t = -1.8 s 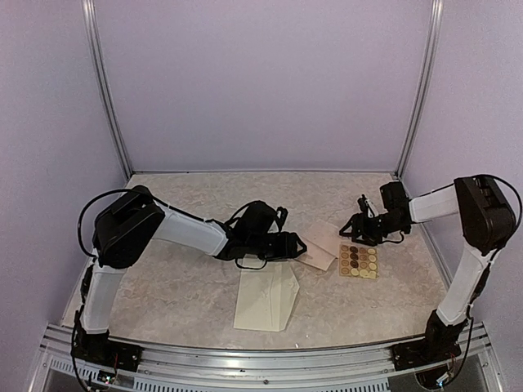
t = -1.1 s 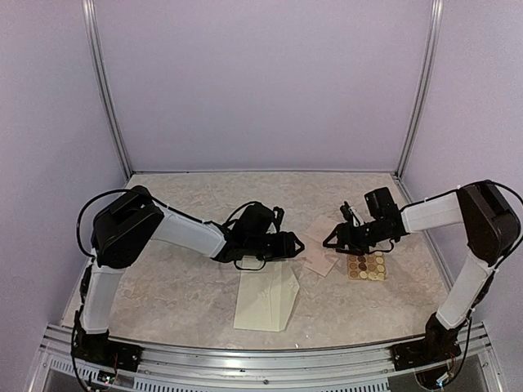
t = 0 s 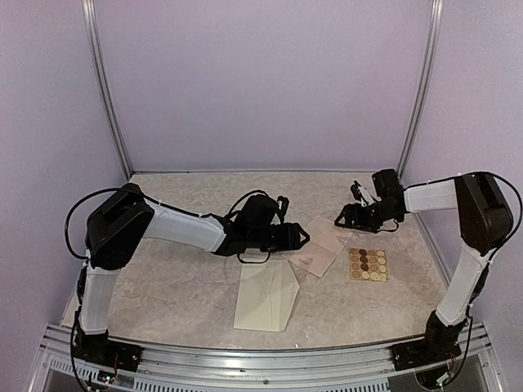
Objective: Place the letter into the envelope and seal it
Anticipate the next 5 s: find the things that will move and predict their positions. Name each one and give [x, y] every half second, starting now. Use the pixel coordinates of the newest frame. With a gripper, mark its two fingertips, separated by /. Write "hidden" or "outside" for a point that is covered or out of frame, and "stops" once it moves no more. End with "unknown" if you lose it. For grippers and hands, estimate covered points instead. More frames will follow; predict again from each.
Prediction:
pink and cream letter: [320, 246] [321, 246] [320, 246] [323, 240] [320, 225] [289, 215] [252, 219] [253, 222] [260, 225] [268, 220] [273, 210]
robot's left gripper: [292, 242]/[308, 239] [291, 252]/[307, 250] [290, 251]/[306, 249] [282, 251]/[299, 248] [242, 220]/[263, 214] [209, 227]/[230, 218] [226, 225]/[241, 221] [238, 212]/[245, 214] [248, 219]/[250, 226] [251, 220]/[250, 230] [254, 210]/[253, 220]
robot's right gripper: [337, 223]/[353, 226] [329, 219]/[342, 220] [328, 223]/[333, 225] [332, 220]/[332, 221] [343, 191]/[343, 191] [295, 186]/[295, 186] [281, 176]/[281, 176] [282, 176]/[282, 176] [289, 167]/[289, 167] stops

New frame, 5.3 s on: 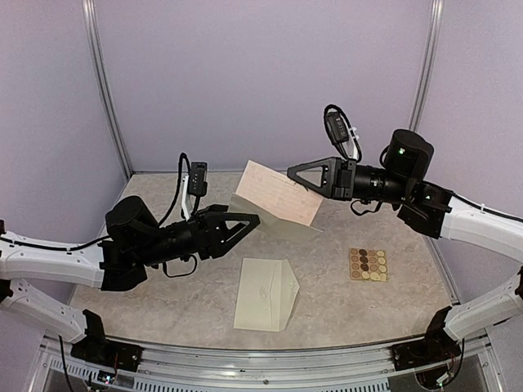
pink and cream letter: [276, 205] [278, 210] [271, 207] [263, 201] [264, 199] [268, 196] [265, 214] [262, 233] [267, 244] stops
robot's left gripper: [256, 212]/[257, 219] [256, 214]/[256, 214] [251, 213]/[251, 213] [247, 208]/[247, 208] [247, 209]/[247, 209] [242, 205]/[243, 207] [210, 203]/[219, 205] [238, 225]/[250, 232] [249, 237]/[259, 245] [258, 240]/[261, 243] [257, 242]/[257, 242]
robot's right gripper: [289, 172]/[289, 173] [288, 183]/[288, 183] [305, 191]/[305, 185] [293, 222]/[287, 211] [285, 214]/[279, 208] [292, 195]/[292, 195] [300, 209]/[300, 209] [268, 237]/[269, 237] [264, 243]/[264, 243] [264, 244]/[264, 243] [267, 241]/[272, 229]

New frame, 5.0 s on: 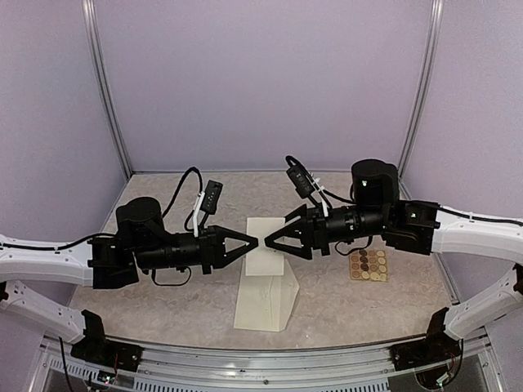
pink and cream letter: [265, 247] [253, 230] [254, 232] [268, 255] [286, 290] [288, 299] [286, 299] [283, 299] [278, 297] stops
robot's left gripper: [257, 242]/[257, 242] [243, 226]/[243, 226] [243, 228]/[243, 228] [236, 243]/[244, 244] [219, 295]/[231, 292] [223, 310]/[236, 307] [230, 314]/[241, 311] [234, 314]/[244, 312] [237, 315]/[246, 313] [238, 316]/[248, 314] [229, 303]/[239, 300]
robot's right gripper: [267, 241]/[272, 229] [266, 243]/[275, 228] [261, 232]/[261, 227] [273, 237]/[273, 237] [291, 290]/[291, 290] [293, 298]/[293, 298] [294, 303]/[294, 303] [289, 302]/[289, 302] [280, 303]/[281, 303] stops

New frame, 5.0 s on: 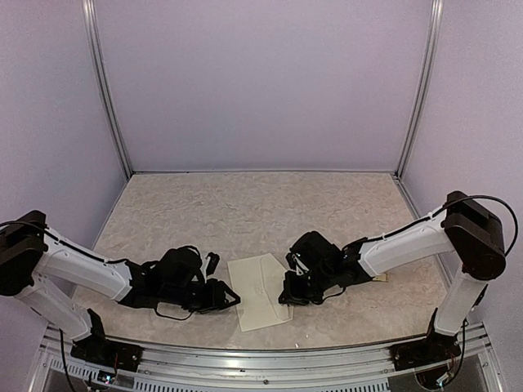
pink and cream letter: [275, 296] [272, 296] [270, 296] [268, 295] [269, 294] [270, 293] [267, 294] [263, 292] [264, 287] [267, 291] [264, 294]
cream envelope: [262, 292] [264, 291] [265, 291] [258, 291] [257, 291] [258, 291] [256, 292] [251, 290] [251, 287] [252, 291] [253, 292]
robot's left gripper: [229, 303]/[239, 300] [233, 301]/[244, 299] [236, 301]/[246, 298] [231, 298]/[241, 296] [235, 299]/[241, 298] [237, 299]/[242, 298] [239, 300]/[244, 300] [236, 299]/[245, 298] [213, 290]/[228, 285] [216, 302]/[232, 296] [225, 301]/[240, 295]
robot's right gripper: [280, 301]/[280, 301] [280, 300]/[280, 300] [271, 300]/[272, 300] [271, 299]/[272, 299] [273, 297]/[273, 297] [280, 298]/[280, 298] [271, 299]/[271, 299] [269, 299]/[270, 299] [274, 286]/[275, 286] [275, 295]/[275, 295] [269, 299]/[269, 299]

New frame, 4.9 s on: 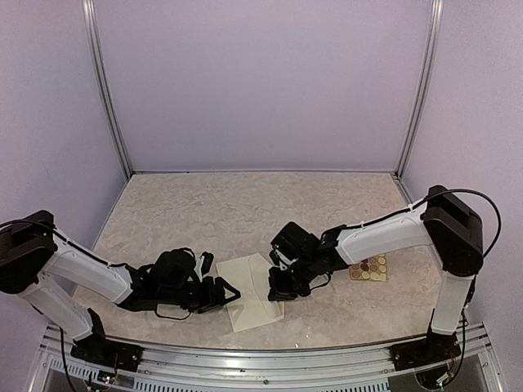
pink and cream letter: [265, 294] [260, 294] [260, 294] [260, 294] [259, 295] [256, 294] [253, 294] stops
robot's right gripper: [270, 299]/[270, 299] [260, 299]/[261, 299] [262, 294]/[275, 294] [264, 294]/[278, 292] [263, 301]/[275, 299] [258, 302]/[271, 300] [252, 303]/[264, 302] [249, 303]/[261, 302] [254, 297]/[269, 296] [254, 296]/[268, 295] [248, 294]/[262, 293]

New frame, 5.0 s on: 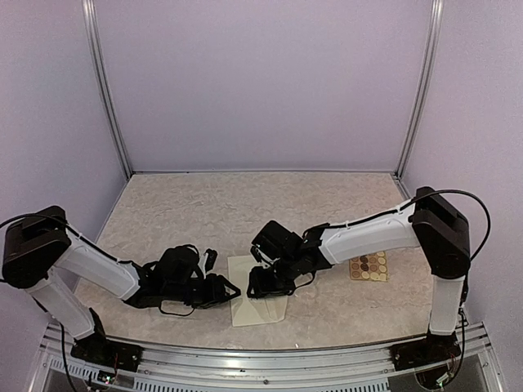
sheet of round stickers: [369, 265] [369, 265] [369, 265] [369, 265] [369, 265] [369, 265] [369, 265] [369, 265] [360, 266] [335, 269] [314, 283]
robot's left gripper: [230, 296]/[240, 293] [227, 286]/[237, 283] [235, 291]/[244, 289] [239, 292]/[247, 290] [239, 293]/[248, 291] [238, 293]/[247, 291] [229, 275]/[243, 271] [212, 257]/[228, 252] [212, 259]/[228, 253] [213, 259]/[228, 254] [231, 258]/[246, 253]
robot's right gripper: [248, 295]/[262, 294] [271, 267]/[286, 268] [279, 276]/[296, 277] [265, 278]/[281, 278] [250, 288]/[264, 288] [248, 289]/[261, 290] [250, 263]/[273, 263] [328, 257]/[354, 260] [342, 262]/[367, 265] [309, 272]/[332, 273] [290, 272]/[315, 273]

